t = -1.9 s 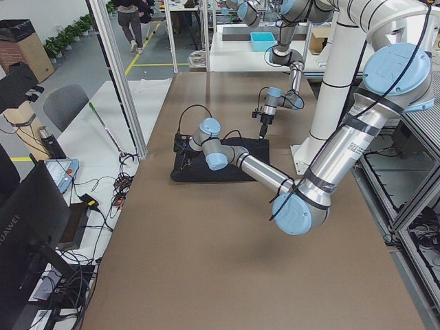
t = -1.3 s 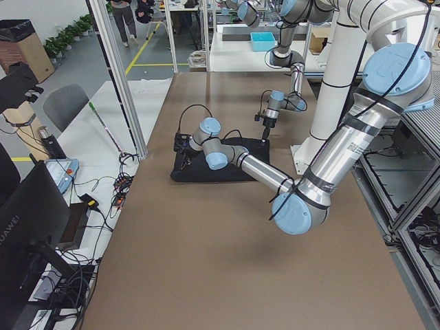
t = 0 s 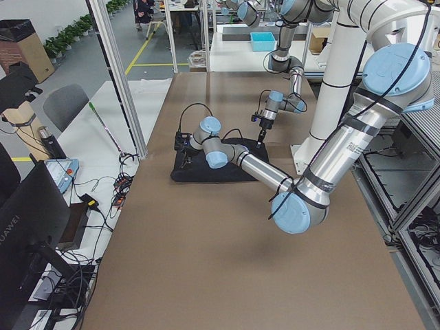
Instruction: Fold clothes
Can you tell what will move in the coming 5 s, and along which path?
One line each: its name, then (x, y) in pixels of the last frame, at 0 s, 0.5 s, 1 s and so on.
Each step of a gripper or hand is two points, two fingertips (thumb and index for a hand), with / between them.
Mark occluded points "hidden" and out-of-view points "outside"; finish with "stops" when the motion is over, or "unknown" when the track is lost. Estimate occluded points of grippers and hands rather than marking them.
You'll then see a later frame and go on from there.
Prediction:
black garment: (221, 160) (221, 160) (221, 160) (221, 160) (221, 159) (221, 159) (221, 159) (221, 159) (222, 159) (226, 158) (230, 158)
left gripper: (181, 168)/(184, 165) (193, 163)/(195, 159) (223, 168)/(223, 163) (253, 173)/(252, 167) (262, 176)/(261, 171) (269, 179)/(268, 174) (276, 182)/(274, 177) (273, 176)/(272, 173) (272, 170)/(271, 168) (275, 158)/(274, 156) (277, 147)/(276, 145)
right gripper: (258, 146)/(259, 146) (257, 142)/(259, 142) (257, 141)/(259, 140) (258, 139)/(259, 138) (258, 139)/(259, 138) (258, 138)/(259, 138) (258, 138)/(259, 137) (257, 138)/(259, 137) (259, 136)/(260, 136) (268, 131)/(269, 130) (275, 126)/(277, 125)

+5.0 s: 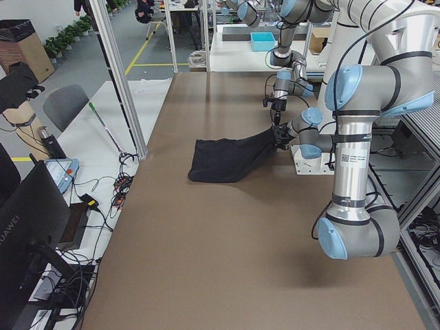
black garment: (230, 157) (230, 159) (227, 159) (223, 160) (220, 161) (218, 161) stops
left gripper: (277, 146)/(276, 144) (268, 150)/(268, 148) (255, 152)/(254, 150) (240, 152)/(240, 150) (228, 154)/(228, 152) (220, 156)/(220, 154) (213, 158)/(213, 156) (205, 159)/(206, 156) (198, 158)/(199, 155) (189, 164)/(191, 162) (181, 170)/(184, 169)
right gripper: (276, 126)/(277, 125) (271, 128)/(272, 127) (257, 128)/(258, 127) (240, 128)/(241, 127) (228, 128)/(230, 128) (223, 131)/(224, 130) (217, 134)/(218, 133) (214, 134)/(215, 134) (212, 133)/(214, 133) (217, 136)/(219, 135) (220, 138)/(223, 138)

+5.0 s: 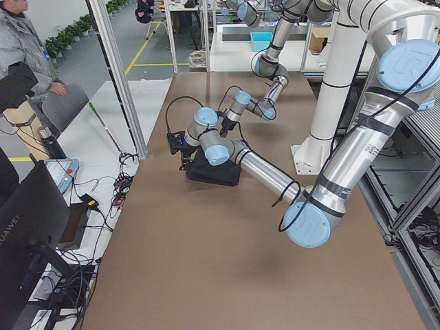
green-handled grabber stick: (109, 133) (109, 133) (109, 133) (109, 133) (109, 133) (109, 133) (109, 133) (109, 133) (109, 132) (109, 131) (109, 113)
grey office chair: (66, 108) (58, 107) (52, 107) (47, 109) (43, 112) (40, 113) (39, 113) (37, 114) stops
right gripper: (221, 138)/(223, 138) (214, 139)/(217, 139) (207, 136)/(210, 136) (198, 127)/(201, 127) (190, 117)/(193, 117) (191, 117)/(194, 117) (202, 126)/(206, 126) (214, 135)/(218, 134) (220, 140)/(224, 140) stops
hand on the left: (65, 87)/(66, 94) (54, 82)/(52, 89) (46, 80)/(43, 85) outside outside outside outside outside (90, 105)/(93, 112) (90, 106)/(93, 111) (90, 103)/(93, 107)
hand on the right: outside outside (87, 71)/(89, 73) outside outside outside outside outside (96, 90)/(101, 93) (97, 89)/(102, 91) (101, 90)/(105, 92)

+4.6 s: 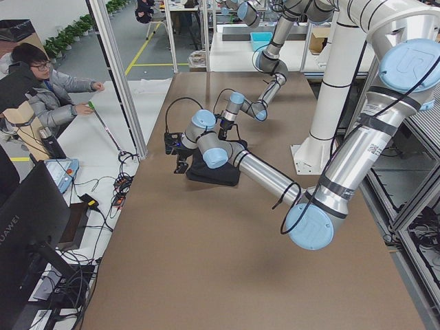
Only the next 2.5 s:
green-handled grabber stick: (109, 131) (109, 108) (109, 84) (109, 60) (105, 51) (118, 51)
grey office chair: (33, 114) (35, 113) (37, 111) (40, 110) (43, 108) (46, 107)
left gripper: (174, 173)/(183, 173) (174, 172)/(183, 172) (174, 172)/(183, 172) (174, 172)/(183, 172) (174, 173)/(183, 172) (168, 184)/(177, 184)
right gripper: (220, 141)/(223, 141) (218, 139)/(221, 139) (216, 138)/(218, 138) (213, 136)/(215, 136) (211, 135)/(214, 135) (200, 118)/(202, 117)
hand on the left: (90, 106)/(93, 111) (90, 102)/(93, 106) (90, 98)/(93, 101) (90, 94)/(93, 97) (95, 92)/(99, 96) (99, 97)/(103, 100)
hand on the right: (98, 89)/(102, 90) (102, 90)/(106, 92) (106, 91)/(110, 95) (110, 93)/(113, 97) stops

